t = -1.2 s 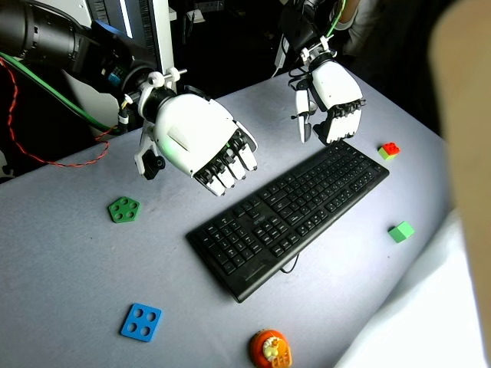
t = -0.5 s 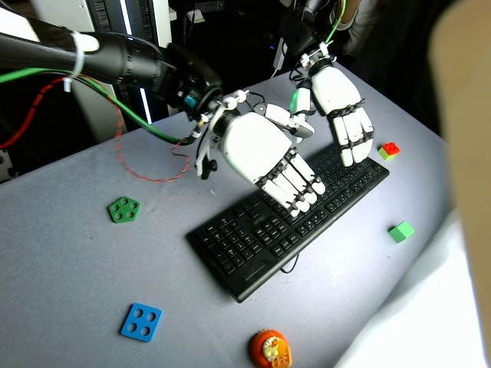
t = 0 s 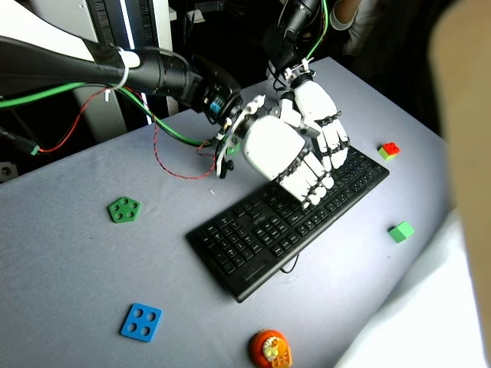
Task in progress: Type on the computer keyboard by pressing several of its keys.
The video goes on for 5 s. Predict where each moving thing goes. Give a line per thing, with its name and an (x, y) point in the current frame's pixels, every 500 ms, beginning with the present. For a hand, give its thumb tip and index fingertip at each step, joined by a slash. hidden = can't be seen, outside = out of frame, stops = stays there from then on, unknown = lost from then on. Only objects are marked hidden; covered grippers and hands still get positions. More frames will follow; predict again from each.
left white robot hand: (318, 134)/(330, 186) (313, 147)/(325, 195) (316, 148)/(315, 189) (315, 149)/(313, 186) (315, 151)/(311, 183) (311, 146)/(310, 191) (310, 141)/(308, 189) (307, 138)/(308, 187) (302, 137)/(302, 188) stops
right white robot hand: (286, 141)/(328, 169) (285, 143)/(323, 173) (286, 145)/(322, 173) (288, 146)/(325, 174) (291, 148)/(328, 175) (294, 149)/(330, 176) (300, 153)/(335, 178) (308, 160)/(349, 177) (313, 164)/(355, 177) (316, 164)/(356, 178) (306, 164)/(356, 179)

